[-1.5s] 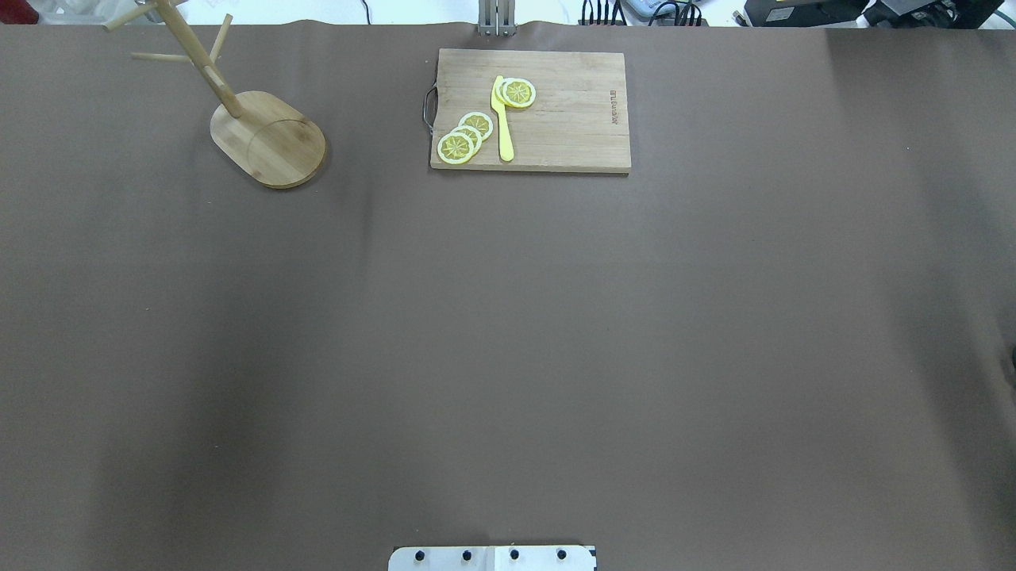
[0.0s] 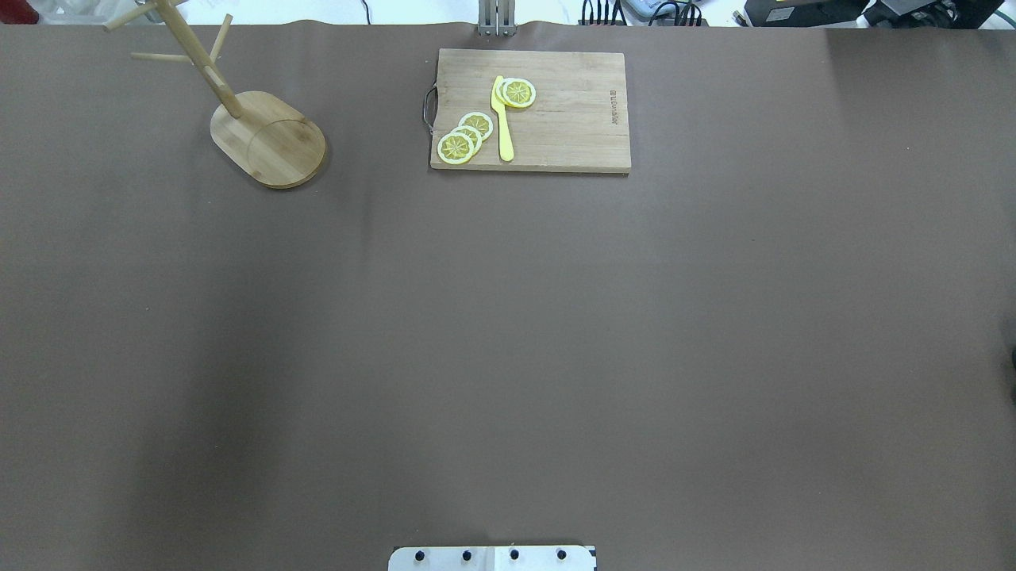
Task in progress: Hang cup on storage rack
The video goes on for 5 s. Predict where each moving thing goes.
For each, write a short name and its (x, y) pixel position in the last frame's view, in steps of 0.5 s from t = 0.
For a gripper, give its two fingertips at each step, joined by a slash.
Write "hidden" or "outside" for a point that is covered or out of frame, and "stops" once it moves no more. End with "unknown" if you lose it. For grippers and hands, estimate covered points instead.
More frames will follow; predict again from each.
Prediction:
blue mug with yellow interior: hidden hidden hidden hidden (1013, 352) (1008, 325) (995, 262) (945, 211) (832, 179) (708, 173) (626, 201)
robot's right gripper: outside outside outside outside outside outside outside (1014, 222)/outside (887, 192)/(889, 194) (730, 193)/(732, 195) (628, 227)/(630, 230)

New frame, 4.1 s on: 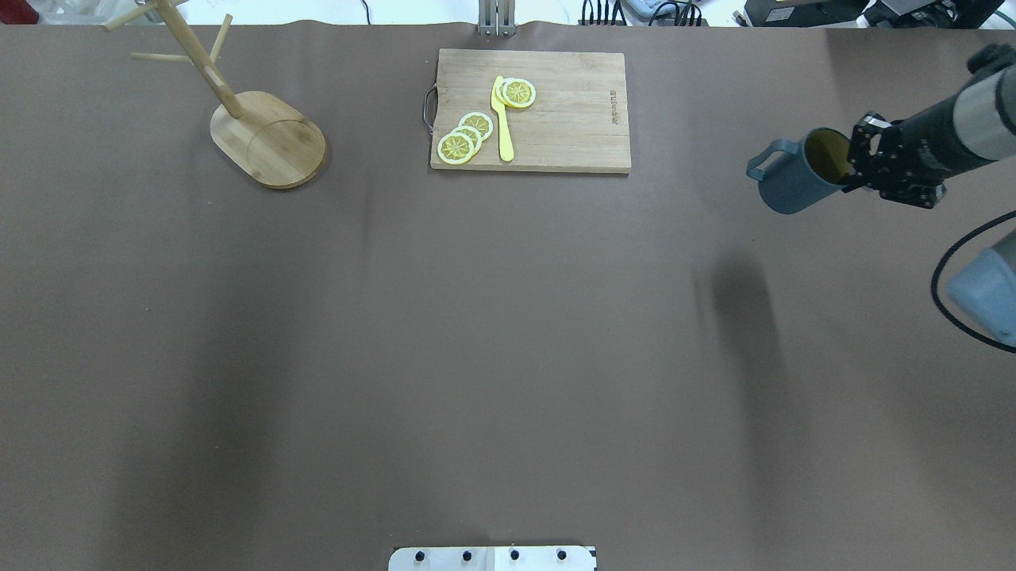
blue mug with yellow interior: (800, 171) (685, 178) (601, 209) (502, 239) hidden hidden hidden (456, 276) stops
robot's left gripper: outside outside outside outside outside outside outside outside outside (8, 153)/(39, 200) (154, 174)/(186, 225)
robot's right gripper: (846, 187)/(848, 189) (701, 201)/(703, 204) (601, 231)/(603, 233) (503, 261)/(504, 263) (469, 284)/(470, 286) (466, 284)/(468, 288) (458, 250)/(483, 288) (513, 183)/(554, 232) (670, 147)/(728, 181) (824, 138)/(896, 153) (989, 164)/outside

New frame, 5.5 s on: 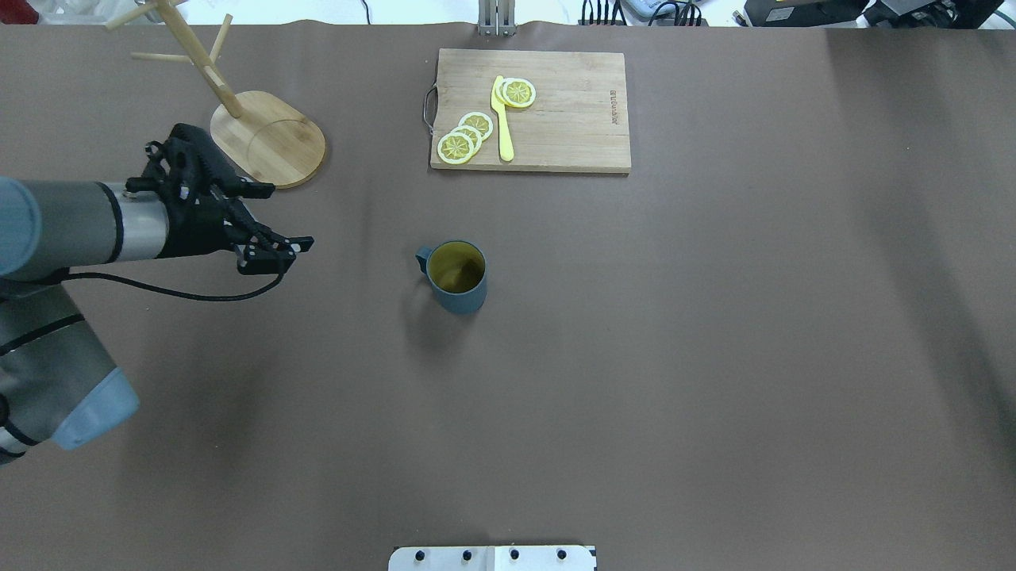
robot's left gripper: (277, 193)/(309, 242) (323, 195)/(355, 241) (369, 222)/(400, 263) (386, 262)/(419, 295) (400, 280)/(432, 303) (400, 262)/(430, 283) (394, 248)/(423, 270) (387, 224)/(416, 246) (389, 196)/(413, 222) (391, 203)/(413, 231) (400, 218)/(421, 246)

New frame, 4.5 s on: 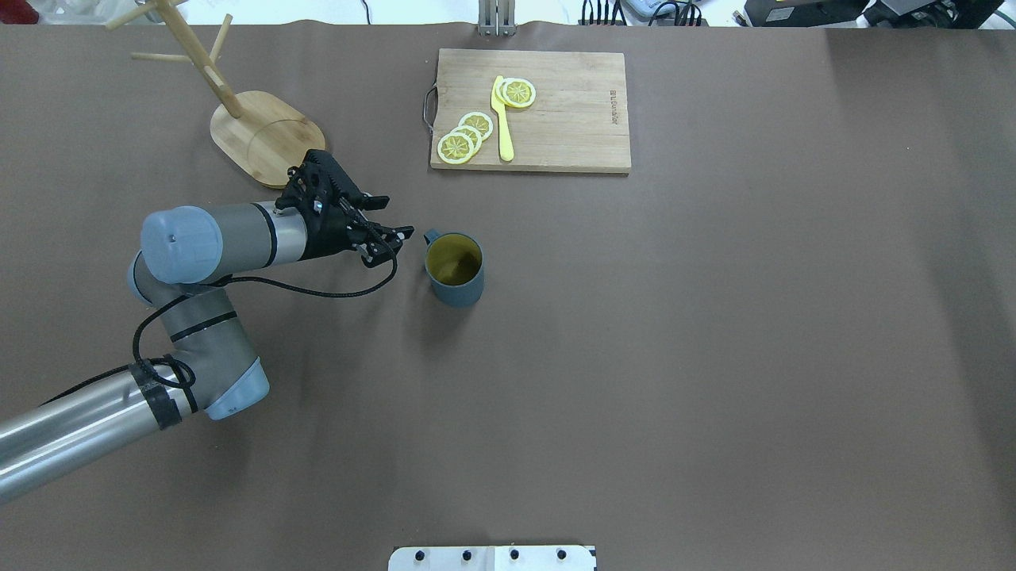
blue mug with yellow interior: (454, 268) (454, 268) (454, 268) (456, 269) (457, 270) (460, 270) (463, 270) (466, 274) (469, 275) stops
robot's left gripper: (392, 204)/(413, 232) (401, 219)/(422, 247) (408, 229)/(428, 255) (413, 232)/(431, 256) (421, 235)/(437, 257) (426, 235)/(441, 256) (430, 235)/(444, 254) (432, 236)/(447, 258) (437, 240)/(451, 261) stops

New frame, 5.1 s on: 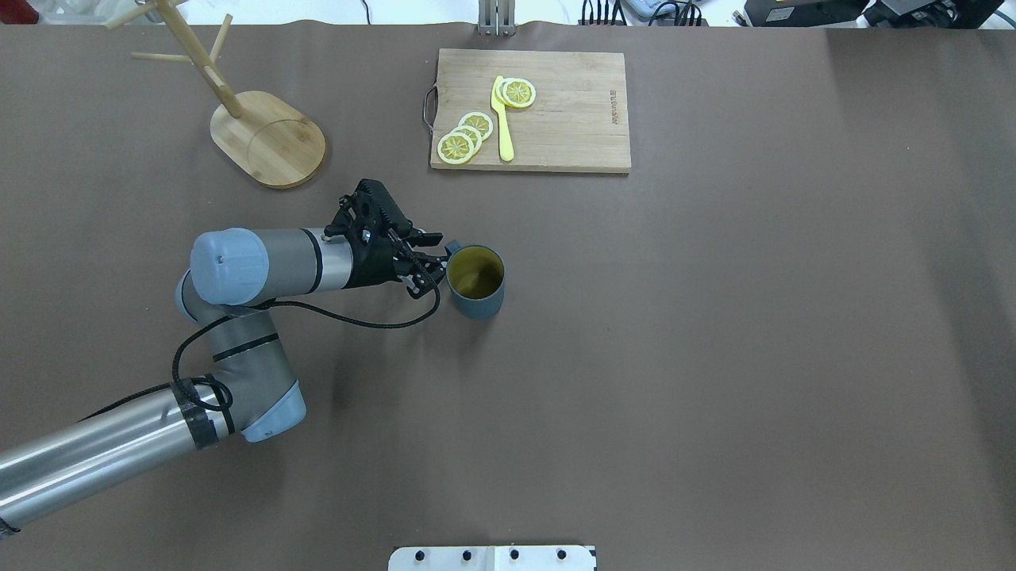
blue mug with yellow interior: (476, 281) (476, 284) (476, 284) (476, 284) (479, 285) (479, 286) (479, 287) (480, 282) (485, 262) (488, 226) (477, 161)
robot's left gripper: (444, 242)/(457, 263) (436, 239)/(454, 268) (436, 241)/(453, 268) (439, 248)/(453, 270) (446, 255)/(458, 274) (450, 256)/(460, 272) (453, 259)/(459, 268) (458, 259)/(459, 261) (455, 243)/(457, 244) (464, 228)/(466, 229) (473, 199)/(474, 198)

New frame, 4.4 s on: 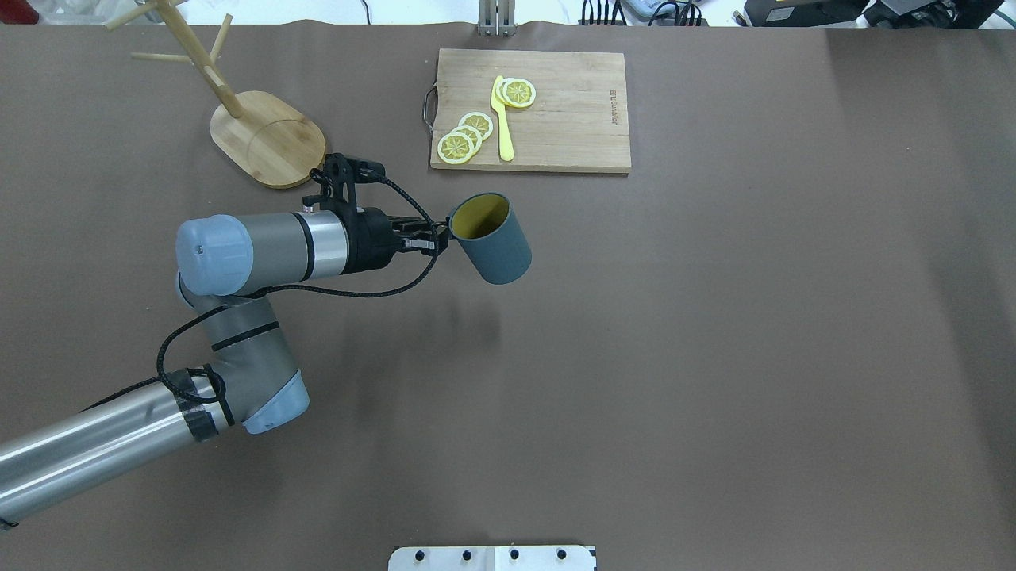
blue mug with yellow interior: (491, 238) (480, 174) (469, 110) (423, 45) (360, 3) (321, 0) (294, 0) (269, 1) (247, 1) (232, 1) (223, 4)
robot's left gripper: (461, 231)/(463, 231) (471, 208)/(473, 207) (470, 159)/(471, 156) (429, 86)/(429, 83) (378, 41)/(377, 38) (346, 30)/(344, 27) (324, 37)/(322, 34) (297, 39)/(295, 36) (272, 29)/(271, 25) (262, 38)/(260, 35) (256, 45)/(255, 42)

